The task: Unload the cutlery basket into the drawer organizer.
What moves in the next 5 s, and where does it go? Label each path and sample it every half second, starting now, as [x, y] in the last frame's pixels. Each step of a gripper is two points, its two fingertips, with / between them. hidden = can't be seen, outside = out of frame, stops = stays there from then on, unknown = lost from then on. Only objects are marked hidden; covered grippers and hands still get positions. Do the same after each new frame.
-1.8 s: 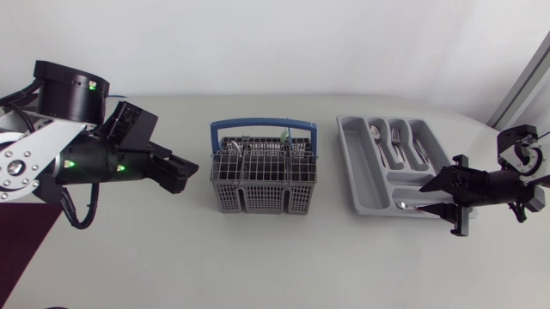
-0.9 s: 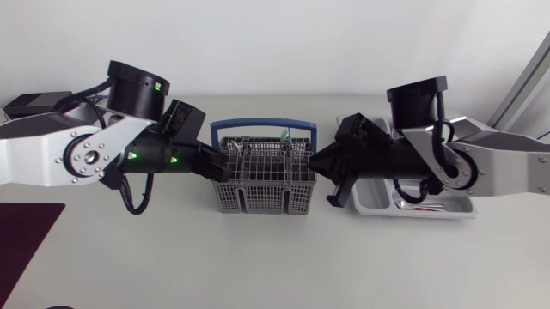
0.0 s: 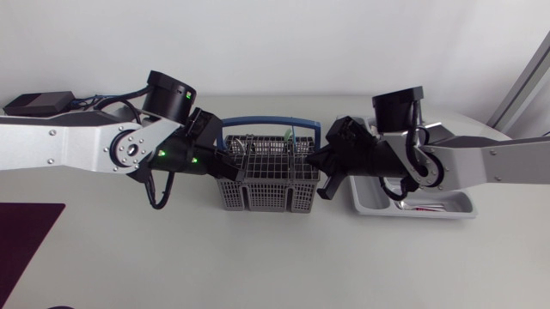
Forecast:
robot's left gripper: [234, 171]/[237, 172] [227, 162]/[230, 163] [218, 159]/[221, 161] [243, 183]/[246, 185] [241, 166]/[244, 168] [242, 173]/[245, 175] [240, 177]/[243, 179] [231, 154]/[234, 156] [210, 199]/[213, 202] [216, 216]/[218, 220] [225, 208]/[227, 210]
robot's right gripper: [306, 162]/[306, 161] [318, 150]/[318, 150] [325, 149]/[325, 148] [305, 169]/[305, 169] [309, 155]/[309, 155] [310, 163]/[310, 163] [311, 161]/[311, 161] [318, 156]/[318, 156] [336, 144]/[336, 144] [323, 128]/[323, 128] [307, 135]/[307, 135]

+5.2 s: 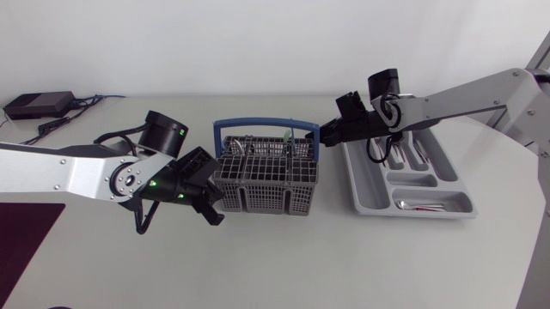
gray cutlery basket with blue handle: [266, 170] [258, 178] [250, 185] [251, 184] [251, 184] [251, 184] [253, 185] [256, 187] [258, 188] [263, 183] [268, 176]
blue chopstick: [293, 148] [284, 171] [274, 194] [275, 193] [275, 193] [275, 193] [263, 196] [248, 199] [233, 202] [234, 195] [239, 186]
blue chopstick: [230, 158] [248, 151] [266, 144] [269, 144] [269, 144] [269, 144] [280, 155] [293, 168] [306, 182] [311, 180] [314, 175]
light green spoon: [285, 150] [281, 170] [277, 190] [277, 189] [278, 189] [278, 189] [269, 194] [258, 201] [247, 207] [248, 202] [251, 193]
white spoon: [242, 158] [252, 158] [262, 159] [264, 158] [265, 158] [265, 158] [272, 166] [281, 175] [290, 185] [295, 182] [298, 176]
robot's left gripper: [222, 202]/[225, 204] [215, 186]/[218, 188] [223, 168]/[225, 170] [201, 165]/[204, 167] [206, 222]/[208, 225] [218, 243]/[219, 247] [214, 232]/[215, 235] [191, 216]/[193, 219] [204, 195]/[206, 198] [219, 170]/[220, 172] [221, 171]/[223, 173]
robot's right gripper: [305, 138]/[305, 138] [302, 164]/[302, 164] [290, 200]/[290, 200] [309, 170]/[309, 170] [298, 146]/[298, 146] [290, 135]/[290, 135] [285, 145]/[285, 145] [293, 168]/[293, 168] [308, 188]/[308, 188] [313, 190]/[313, 190] [316, 181]/[316, 181]

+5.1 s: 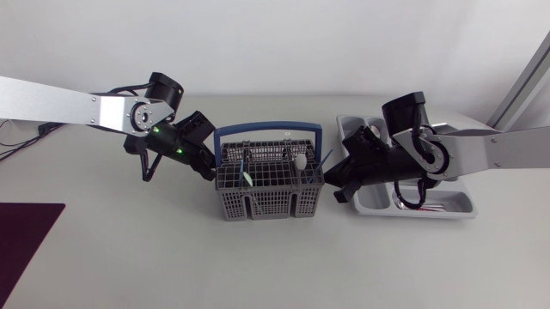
blue chopstick: [240, 184] [240, 184] [240, 184] [240, 184] [240, 184] [240, 184] [240, 184] [238, 179] [236, 173] [231, 146] [245, 142]
robot's left gripper: [222, 170]/[224, 173] [209, 165]/[211, 167] [183, 150]/[193, 161] [209, 159]/[225, 192] [231, 157]/[246, 190] [237, 164]/[248, 187] [241, 170]/[246, 180] [244, 173]/[246, 177] [239, 160]/[241, 163] [229, 128]/[231, 132] [236, 120]/[239, 124]
robot's right gripper: [319, 180]/[319, 180] [330, 180]/[330, 180] [337, 187]/[349, 172] [334, 203]/[354, 175] [334, 210]/[354, 180] [334, 211]/[353, 181] [334, 214]/[353, 183] [334, 214]/[352, 184] [333, 216]/[352, 185] [329, 219]/[348, 184] [327, 209]/[349, 170]

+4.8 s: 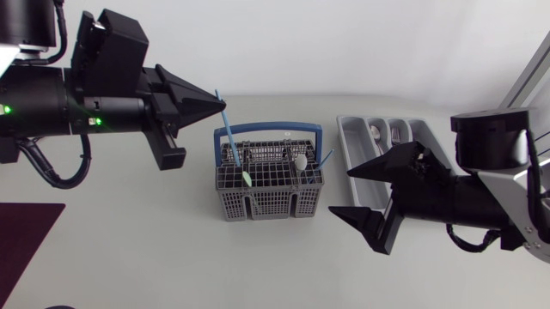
blue chopstick: [228, 130] [271, 160] [289, 165] [290, 160] [288, 159] [293, 159] [337, 159] [392, 149] [374, 150] [361, 158] [356, 171]
robot's left gripper: [225, 114]/[228, 118] [265, 139]/[268, 142] [283, 140]/[286, 141] [280, 132]/[283, 133] [282, 133]/[284, 134] [272, 123]/[284, 127] [241, 80]/[268, 83] [278, 117]/[307, 151] [294, 144]/[313, 184] [300, 149]/[313, 188] [307, 149]/[316, 189]
robot's right gripper: [327, 212]/[348, 175] [319, 208]/[342, 168] [291, 195]/[311, 166] [287, 182]/[296, 171] [285, 180]/[287, 178] [283, 185]/[284, 183] [339, 181]/[340, 180] [388, 169]/[389, 169] [368, 161]/[369, 161] [360, 166]/[361, 166] [352, 169]/[370, 168]

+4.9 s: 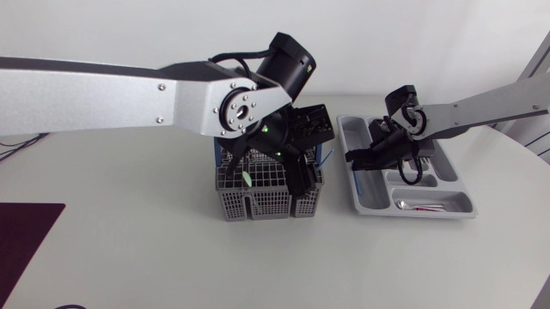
blue chopstick: [315, 174] [315, 174] [315, 174] hidden [315, 168] [317, 160] [320, 147] [327, 135] [334, 129] [330, 135] [336, 137]
robot's left gripper: [306, 149]/[315, 188] [322, 150]/[330, 188] [329, 157]/[336, 185] [329, 161]/[333, 174] [332, 160]/[333, 164] [333, 156]/[335, 159] [338, 130]/[340, 134] [345, 114]/[347, 117] [336, 91]/[339, 94] [332, 99]/[335, 100] [338, 107]/[342, 108]
robot's right gripper: [353, 170]/[366, 170] [359, 165]/[384, 164] [366, 166]/[392, 163] [365, 170]/[392, 166] [366, 170]/[393, 165] [367, 167]/[395, 161] [366, 170]/[394, 162] [367, 170]/[396, 160] [365, 174]/[395, 155] [347, 176]/[373, 156] [332, 160]/[352, 146]

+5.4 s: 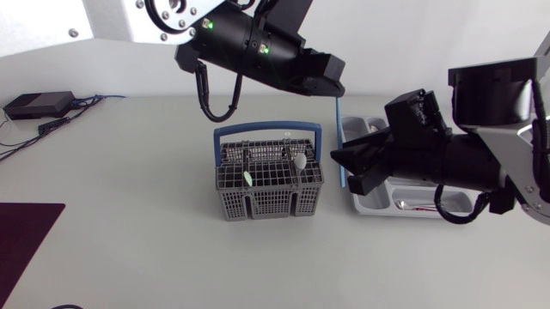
blue chopstick: [340, 138] [336, 141] [343, 145] [383, 142] [376, 148] [370, 161] [364, 178] stops
robot's left gripper: [341, 101]/[345, 102] [338, 105]/[341, 106] [318, 74]/[349, 75] [277, 52]/[312, 61] [240, 108]/[268, 140] [234, 121]/[248, 165] [237, 124]/[253, 167] [225, 150]/[250, 181] [221, 173]/[252, 187] [225, 166]/[256, 176] [235, 156]/[270, 170]
robot's right gripper: [330, 156]/[341, 148] [332, 155]/[333, 154] [334, 162]/[334, 162] [383, 161]/[384, 161] [376, 155]/[377, 155] [368, 170]/[368, 170] [361, 171]/[374, 171] [359, 169]/[376, 166] [360, 177]/[377, 174] stops

